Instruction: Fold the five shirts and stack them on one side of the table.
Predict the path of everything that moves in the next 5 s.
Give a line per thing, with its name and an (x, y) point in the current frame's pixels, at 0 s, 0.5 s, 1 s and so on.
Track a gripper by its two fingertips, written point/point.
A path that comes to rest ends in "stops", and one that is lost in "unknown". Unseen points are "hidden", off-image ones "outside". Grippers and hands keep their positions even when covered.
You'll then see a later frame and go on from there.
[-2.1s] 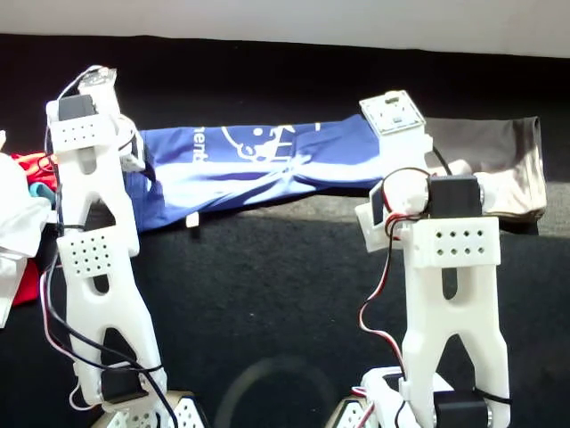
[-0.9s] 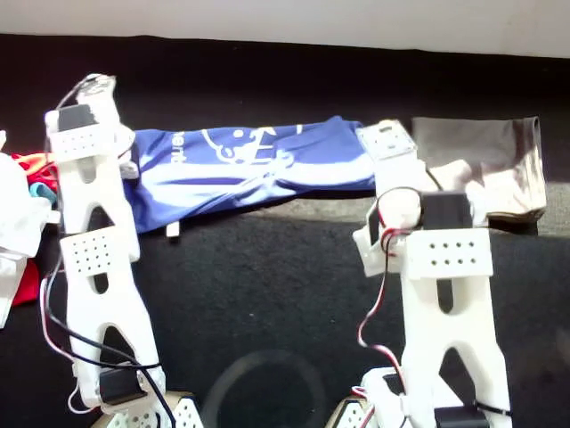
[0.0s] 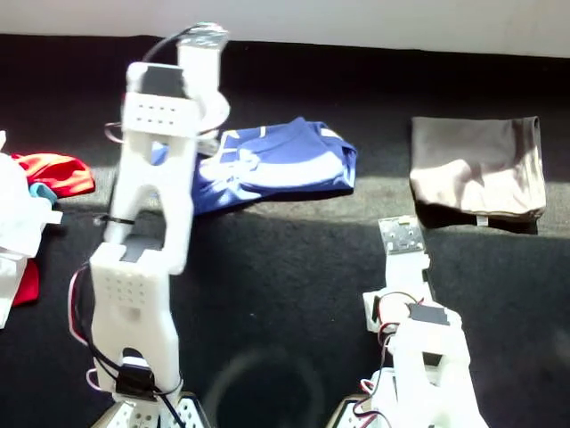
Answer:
blue printed shirt: (252, 164) (281, 156) (286, 159) (290, 161) (291, 161) (290, 160) (282, 158) stops
left gripper: (194, 157)/(187, 156) (281, 148)/(275, 145) (309, 156)/(299, 151) (295, 155)/(279, 148) (250, 151)/(235, 148) (231, 161)/(217, 159) (210, 161)/(198, 159) (179, 173)/(166, 171) (149, 185)/(134, 184) (129, 200)/(116, 197) (149, 212)/(136, 210)
right gripper: (385, 274)/(403, 270) (385, 274)/(403, 270) (385, 274)/(403, 270) (385, 274)/(403, 270) (387, 263)/(405, 260) (392, 237)/(411, 236) (387, 204)/(411, 201) (334, 174)/(356, 169) (281, 144)/(301, 136) (306, 145)/(314, 143) (336, 122)/(357, 119)

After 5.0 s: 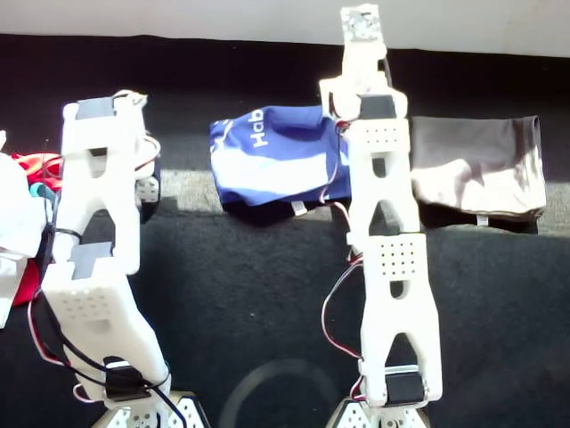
blue printed shirt: (282, 155) (282, 154) (284, 153) (284, 153) (287, 154) (292, 156) (292, 156) (292, 156) (294, 156) (307, 148) (391, 133)
right gripper: (336, 122)/(357, 119) (304, 144)/(313, 141) (334, 127)/(349, 124) (330, 144)/(354, 141) (334, 156)/(353, 152) (340, 158)/(356, 155) (327, 150)/(353, 147) (316, 163)/(344, 160) (331, 165)/(340, 163) (345, 146)/(354, 144) (416, 125)/(425, 125)

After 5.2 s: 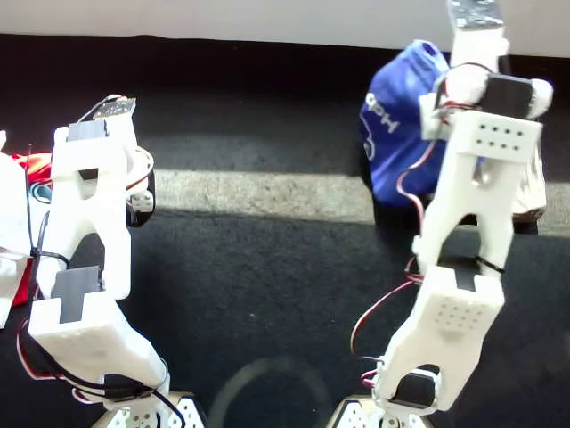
blue printed shirt: (425, 128) (453, 147) (475, 156) (484, 161) stops
white printed shirt: (18, 225) (18, 225) (18, 225) (18, 225) (18, 225) (18, 225) (18, 225) (18, 225) (19, 225) (20, 225) (31, 230)
left gripper: (142, 220)/(130, 218) (142, 220)/(130, 218) (142, 220)/(130, 218) (142, 220)/(130, 218) (137, 221)/(125, 219) (119, 224)/(106, 222) (58, 232)/(40, 236) (34, 239)/(11, 250) (26, 244)/(10, 251) (20, 247)/(13, 250) (52, 224)/(45, 226)
right gripper: (444, 117)/(453, 118) (482, 145)/(490, 148) (509, 159)/(517, 163) (519, 163)/(530, 167) (505, 154)/(521, 160) (499, 164)/(515, 169) (487, 142)/(504, 147) (475, 121)/(496, 126) (456, 160)/(478, 165) (436, 214)/(459, 218) (413, 231)/(433, 234)

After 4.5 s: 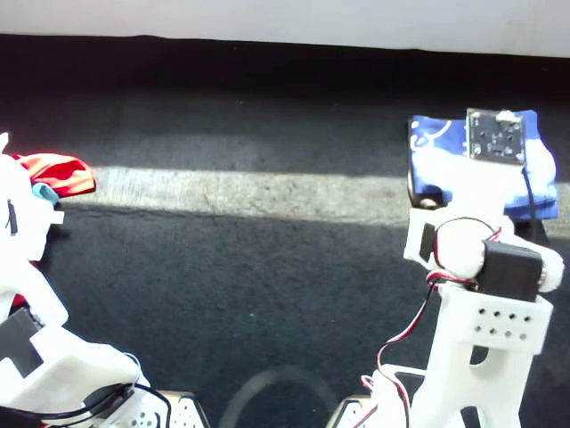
white printed shirt: (20, 225) (31, 230) (115, 197) (214, 192) (224, 215) (212, 243) stops
left gripper: (20, 247)/(13, 250) (52, 224)/(45, 226) (150, 189)/(143, 187) (212, 187)/(205, 183) (180, 207)/(173, 204) (127, 230)/(120, 230) (118, 244)/(103, 245) (165, 255)/(149, 248) (213, 267)/(194, 251) (202, 260)/(186, 247) (192, 252)/(177, 242)
right gripper: (436, 214)/(459, 218) (413, 231)/(433, 234) (406, 239)/(425, 242) (410, 241)/(430, 245) (408, 242)/(427, 245) (403, 243)/(422, 244) (385, 242)/(404, 242) stops

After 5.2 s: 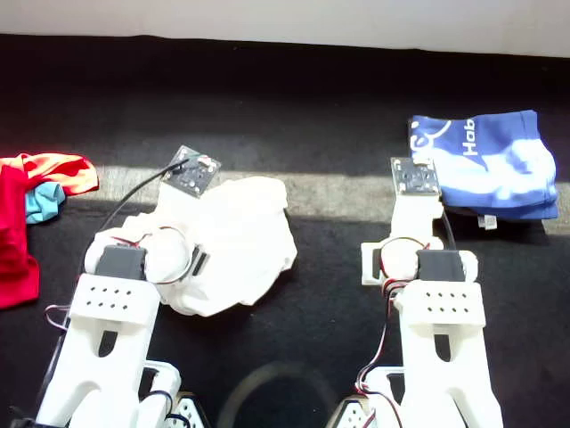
white printed shirt: (209, 246) (209, 246) (208, 243) (207, 241) (176, 230) (161, 232) (221, 198) (250, 186) (257, 188) (261, 193) (262, 194)
left gripper: (188, 250)/(174, 240) (185, 255)/(179, 250) (176, 236)/(170, 232) (167, 218)/(160, 214) (98, 209)/(91, 208) (85, 212)/(78, 212) (106, 212)/(99, 212) (130, 210)/(123, 211) (138, 223)/(131, 224) (142, 239)/(135, 240) (144, 244)/(137, 245)
right gripper: (384, 239)/(404, 239) (384, 239)/(404, 239) (377, 238)/(399, 237) (370, 237)/(393, 235) (232, 257)/(251, 235) (221, 252)/(232, 239) (305, 198)/(314, 193) (340, 157)/(349, 155) (345, 152)/(359, 150) (347, 154)/(366, 152) (346, 189)/(366, 185)

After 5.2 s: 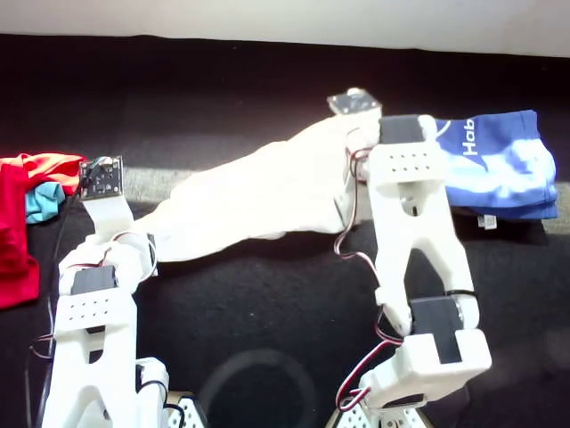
white printed shirt: (261, 193) (261, 193) (261, 192) (262, 190) (265, 200) (269, 209) (269, 209) (269, 208) (278, 184) (276, 167) (272, 169)
left gripper: (143, 243)/(136, 243) (143, 243)/(136, 243) (143, 243)/(136, 243) (143, 243)/(136, 243) (143, 243)/(136, 243) (143, 243)/(136, 243) (143, 243)/(136, 243) (143, 243)/(136, 243) (156, 214)/(149, 215) (144, 157)/(137, 160) (138, 154)/(131, 157)
right gripper: (345, 211)/(364, 207) (333, 237)/(348, 232) (341, 223)/(350, 220) (348, 211)/(362, 208) (348, 245)/(362, 242) (345, 274)/(357, 270) (331, 275)/(346, 269) (341, 268)/(351, 265) (391, 199)/(400, 197) (410, 139)/(419, 139) (422, 124)/(431, 123)

